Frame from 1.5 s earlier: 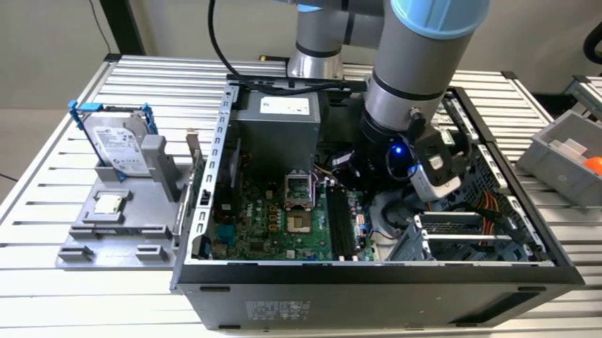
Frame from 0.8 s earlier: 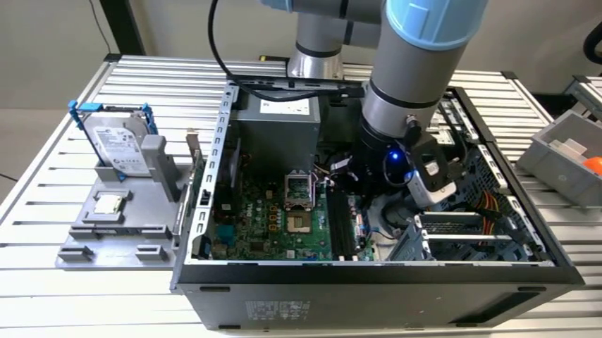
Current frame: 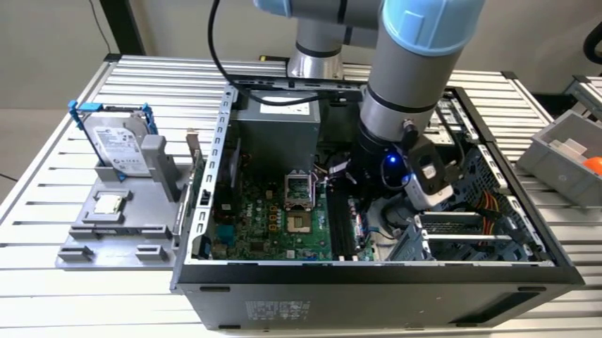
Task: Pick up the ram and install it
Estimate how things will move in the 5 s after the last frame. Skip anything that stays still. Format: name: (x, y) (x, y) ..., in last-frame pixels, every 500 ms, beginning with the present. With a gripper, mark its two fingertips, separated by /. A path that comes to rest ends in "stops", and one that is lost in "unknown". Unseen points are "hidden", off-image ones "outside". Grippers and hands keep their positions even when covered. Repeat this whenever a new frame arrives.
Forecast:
gripper: (361, 208)/(361, 208) (360, 209)/(360, 209) (358, 210)/(358, 210) (356, 212)/(356, 212) (355, 213)/(355, 213) stops

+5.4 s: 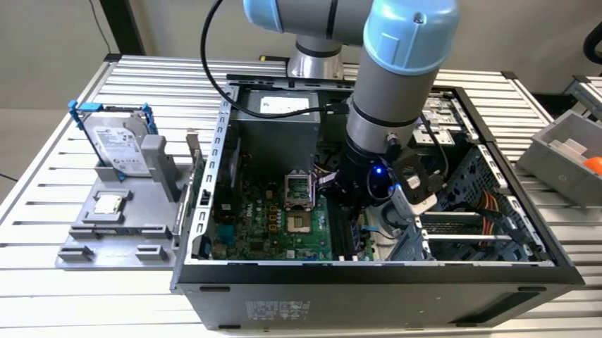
gripper: (352, 216)/(352, 216) (352, 216)/(352, 216) (351, 216)/(351, 216) (351, 215)/(351, 215) (350, 216)/(350, 216) (350, 217)/(350, 217) (349, 217)/(349, 217) (359, 216)/(341, 216) (376, 213)/(325, 213) (377, 212)/(325, 212) (379, 207)/(326, 207)

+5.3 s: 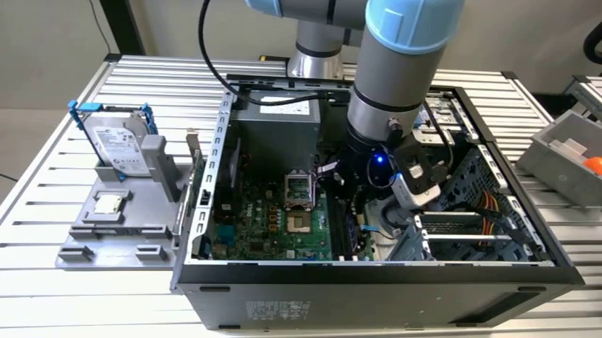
gripper: (381, 205)/(327, 204) (382, 203)/(328, 203) (382, 202)/(328, 202) (353, 207)/(353, 207) stops

